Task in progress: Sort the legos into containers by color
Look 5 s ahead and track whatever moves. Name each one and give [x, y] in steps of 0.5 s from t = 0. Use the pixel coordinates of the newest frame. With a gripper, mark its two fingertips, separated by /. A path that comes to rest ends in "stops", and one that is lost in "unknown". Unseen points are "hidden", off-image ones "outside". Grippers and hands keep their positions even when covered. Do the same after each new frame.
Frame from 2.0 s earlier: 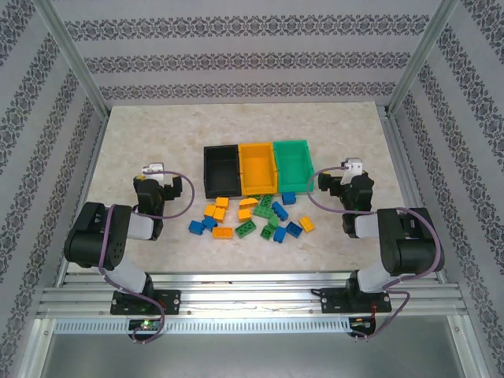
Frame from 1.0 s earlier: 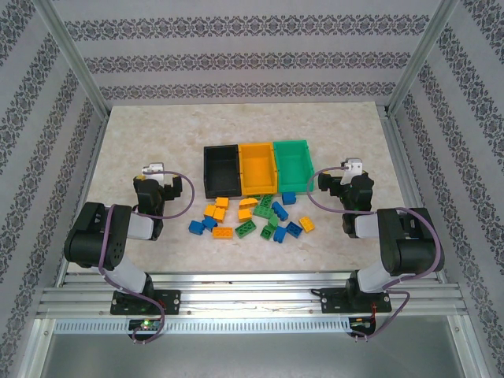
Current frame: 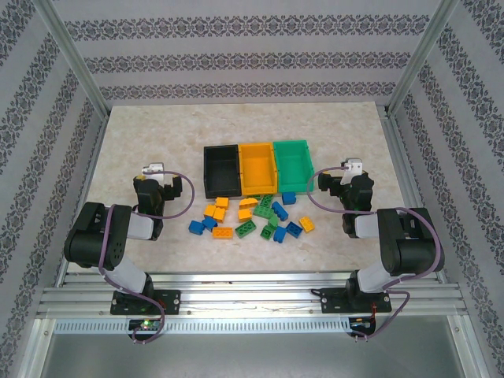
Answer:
blue square brick: [196, 228] [196, 228] [196, 228] [196, 228] [196, 228] [196, 228] hidden hidden hidden hidden [260, 165]
robot's left gripper: [146, 176]/[173, 175] [138, 166]/[167, 164] [158, 174]/[183, 170] [189, 207]/[212, 205] [198, 218]/[221, 222] [193, 221]/[213, 226] [189, 221]/[208, 227] [187, 227]/[203, 230] [190, 227]/[200, 229] [193, 200]/[204, 202] [243, 154]/[255, 157]
robot's right gripper: [325, 170]/[352, 170] [335, 159]/[363, 161] [331, 164]/[356, 171] [304, 171]/[326, 176] [282, 182]/[307, 179] stops

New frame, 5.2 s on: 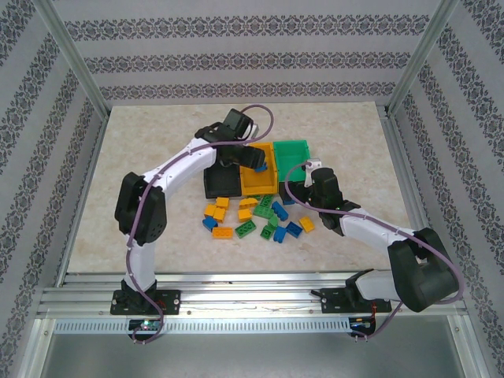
long blue brick: [280, 210] [280, 210] [280, 210] [278, 209] hidden [267, 166] [265, 168] [263, 171] stops
blue square brick: [280, 234] [280, 234] [280, 234] [280, 234] [280, 234] [280, 234] [280, 234] [280, 234] [280, 234] [280, 234] [271, 243]
blue rectangular brick: [294, 229] [294, 229] [294, 229] [294, 229] [294, 229] [294, 229] [294, 229] [294, 229] [294, 229] [294, 229] [288, 240]
robot's left gripper: [240, 156]/[258, 161] [213, 172]/[232, 178] [202, 174]/[221, 179] [201, 175]/[220, 180] [202, 177]/[220, 182] [200, 176]/[218, 181] [203, 184]/[220, 187] [203, 190]/[220, 194] [200, 191]/[218, 195] [199, 190]/[216, 195] [196, 188]/[214, 193]
robot's right gripper: [283, 183]/[308, 180] [283, 189]/[305, 187] [276, 206]/[289, 205] [279, 214]/[290, 212] [279, 210]/[282, 209] [271, 184]/[273, 184] [256, 163]/[265, 163] [285, 201]/[295, 201] [299, 224]/[312, 225] [297, 221]/[312, 222] [303, 227]/[310, 226]

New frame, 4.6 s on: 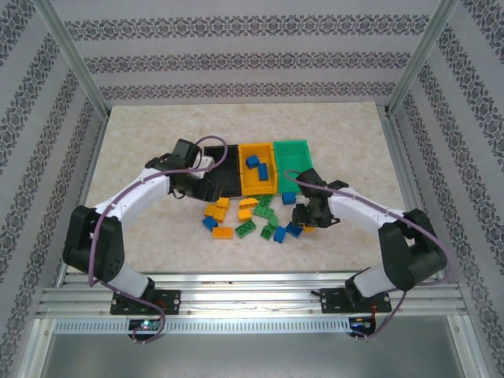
yellow rectangular brick: [306, 224] [308, 224] hidden [295, 163] [295, 163] [295, 163] [295, 163] [295, 163] hidden hidden [295, 163]
blue square brick: [280, 234] [269, 245] stops
blue rectangular brick: [294, 229] [287, 243] stops
long green brick: [264, 212] [264, 212] [264, 212] [264, 212] [264, 212] [264, 212] hidden hidden [228, 164] [225, 175] [224, 177]
robot's left gripper: [198, 190]/[216, 195] [195, 188]/[213, 193] [195, 186]/[213, 191] [194, 185]/[212, 190] [196, 185]/[214, 191] [195, 184]/[213, 189] [193, 183]/[211, 189] [191, 182]/[210, 188] [179, 180]/[199, 185] stops
robot's right gripper: [298, 223]/[313, 223] [303, 227]/[310, 226] [303, 191]/[311, 192] [294, 173]/[307, 174] [270, 202]/[283, 198] [260, 212]/[275, 205] [259, 220]/[270, 213] [265, 218]/[270, 215] [235, 177]/[241, 175] [227, 180]/[237, 177] [239, 197]/[250, 194]

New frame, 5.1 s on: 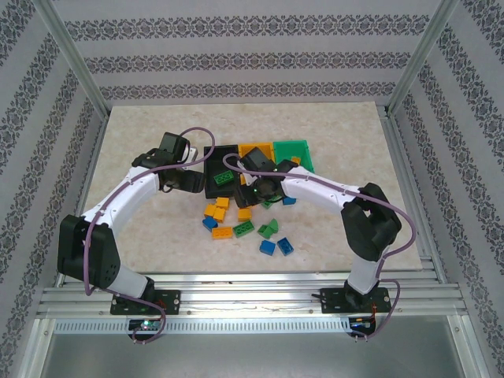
yellow square brick: [245, 214] [245, 214] hidden [243, 215] hidden hidden hidden [285, 163] stops
robot's left gripper: [178, 179]/[198, 183] [180, 179]/[199, 184] [180, 179]/[200, 184] [181, 179]/[200, 184] [181, 179]/[201, 184] [181, 179]/[201, 184] [181, 180]/[201, 184] [182, 180]/[201, 185] [187, 194]/[206, 196] [197, 212]/[212, 212] [201, 214]/[214, 214]
robot's right gripper: [240, 201]/[252, 197] [237, 214]/[251, 208] [238, 219]/[252, 213] [235, 219]/[247, 214] [236, 206]/[245, 202] [275, 172]/[285, 172] [289, 166]/[303, 168] [289, 169]/[303, 170] [289, 175]/[303, 176] [289, 180]/[303, 181] [291, 179]/[305, 180]

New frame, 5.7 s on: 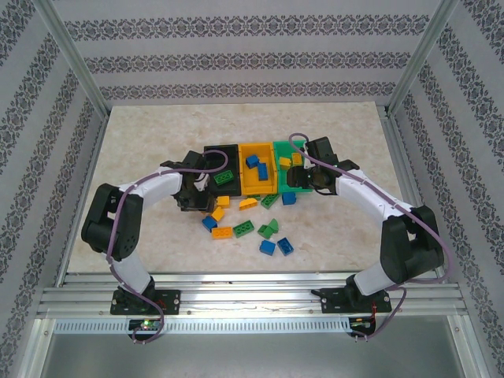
yellow square brick: [206, 208] hidden hidden hidden hidden hidden hidden [294, 173] stops
robot's left gripper: [196, 210]/[208, 211] [196, 205]/[210, 207] [199, 205]/[207, 206] [209, 183]/[216, 183] [259, 151]/[266, 152] [283, 153]/[295, 157] [273, 156]/[286, 161] [230, 178]/[244, 182] [210, 187]/[224, 189] [199, 184]/[213, 184] [201, 184]/[215, 185]
robot's right gripper: [291, 179]/[306, 179] [291, 179]/[305, 180] [292, 179]/[306, 180] [291, 179]/[306, 179] [306, 182]/[321, 184] [308, 189]/[323, 192] [299, 195]/[313, 197] [284, 202]/[299, 203] [263, 206]/[278, 207] [262, 199]/[278, 203] [264, 197]/[277, 201]

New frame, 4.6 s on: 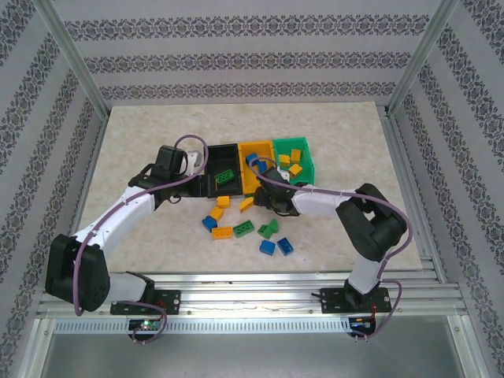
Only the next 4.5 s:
long green brick: [224, 176] [224, 176] [224, 176] [224, 176] [224, 176] [224, 176] [224, 176] [225, 175] [225, 174] [231, 166]
long green brick: hidden hidden hidden hidden hidden hidden hidden hidden [217, 161] [225, 152]
black bin: [223, 170] [223, 170] [223, 170] [223, 170] [223, 170] [223, 170] [223, 170] [223, 170] [223, 170] [229, 161]
yellow bin: [257, 167] [257, 167] [257, 167] [257, 166] [257, 165] [257, 165] [257, 165] [257, 165] [257, 165] [264, 159]
robot's left gripper: [200, 185]/[213, 185] [201, 184]/[214, 185] [202, 185]/[216, 185] [203, 185]/[216, 185] [203, 185]/[216, 185] [202, 185]/[216, 184] [197, 186]/[211, 184] [195, 187]/[209, 185] [199, 189]/[211, 187] [212, 178]/[223, 175]
robot's right gripper: [260, 198]/[276, 201] [265, 197]/[277, 201] [290, 206]/[304, 211] [274, 199]/[295, 201] [275, 196]/[292, 198] [268, 192]/[283, 192] [220, 155]/[236, 154] [226, 173]/[244, 171] [232, 180]/[248, 179] [249, 194]/[265, 194]

